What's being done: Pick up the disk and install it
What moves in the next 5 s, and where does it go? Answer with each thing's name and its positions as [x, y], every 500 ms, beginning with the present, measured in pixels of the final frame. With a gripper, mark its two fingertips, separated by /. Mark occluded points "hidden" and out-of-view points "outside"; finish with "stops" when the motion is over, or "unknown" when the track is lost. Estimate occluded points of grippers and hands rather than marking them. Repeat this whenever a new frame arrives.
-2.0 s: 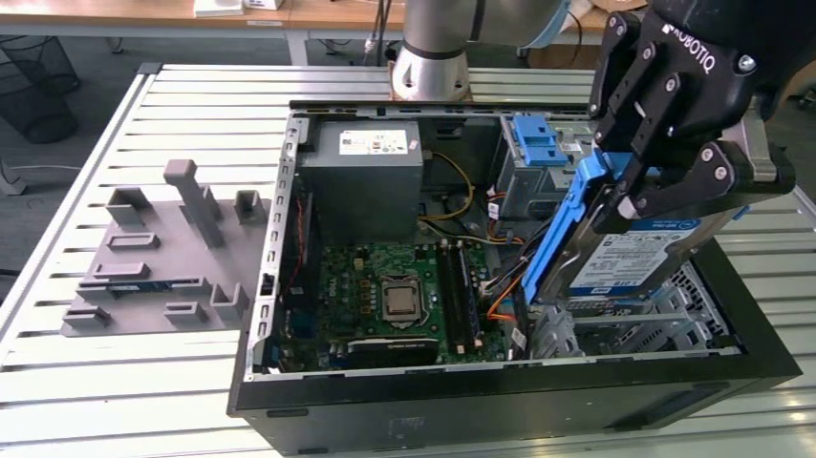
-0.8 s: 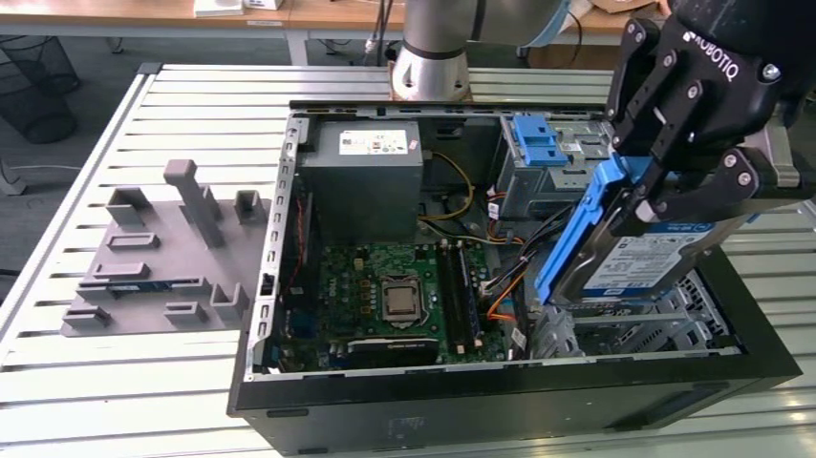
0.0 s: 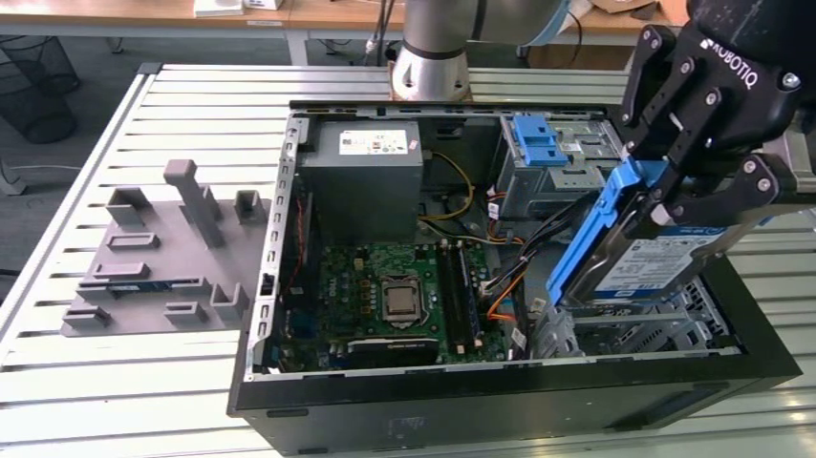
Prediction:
hard disk in blue caddy: [657, 238] [661, 239] [666, 239] [670, 240] [673, 241] [672, 245] [670, 248] [670, 251] [669, 252] [668, 255] [659, 266]
black Robotiq gripper: [636, 235]/[625, 206] [641, 237]/[630, 208] [646, 238]/[635, 209] [652, 239]/[640, 210] [656, 240]/[644, 211] [654, 245]/[642, 216] [651, 249]/[640, 220] [650, 253]/[639, 223] stops

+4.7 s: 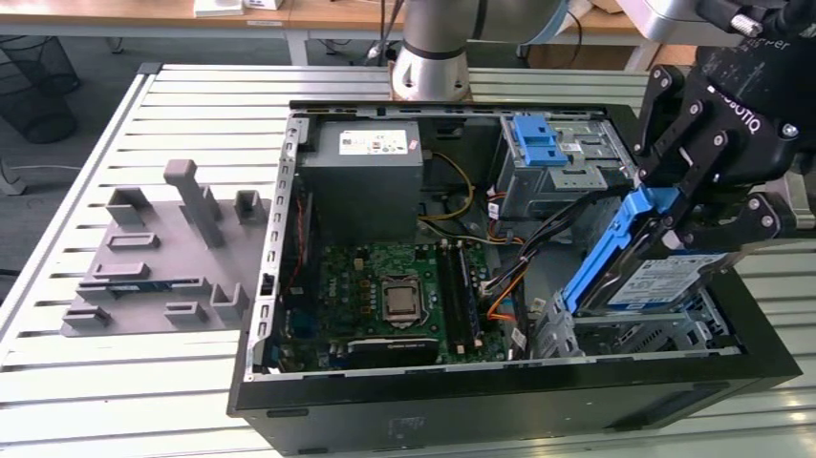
hard disk in blue caddy: [667, 256] [654, 272] [632, 296] [597, 331] stops
black Robotiq gripper: [648, 257]/[636, 228] [648, 258]/[631, 221] [645, 261]/[625, 219] [637, 267]/[618, 225] [630, 257]/[620, 239] [625, 254]/[622, 246] [623, 257]/[619, 249] [620, 261]/[616, 253] [622, 261]/[618, 254] [626, 262]/[622, 254] [631, 263]/[627, 255]

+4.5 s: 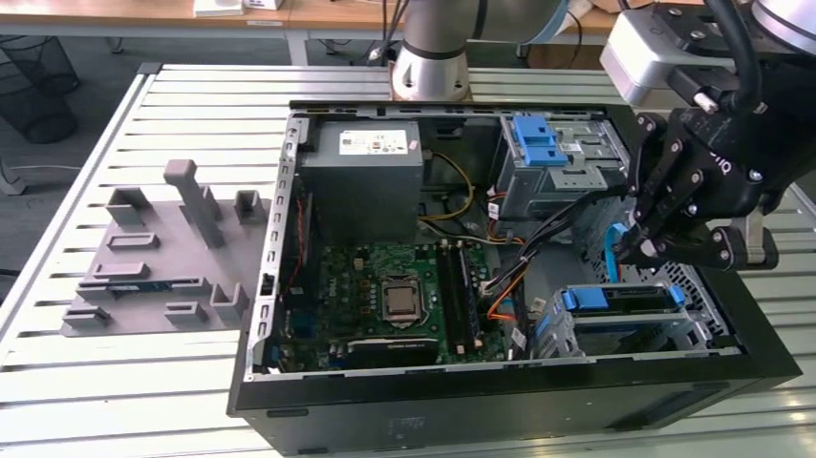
black Robotiq gripper: [626, 262]/[622, 254] [631, 263]/[627, 255] [636, 264]/[631, 256] [640, 264]/[635, 257] [642, 265]/[637, 257] stops

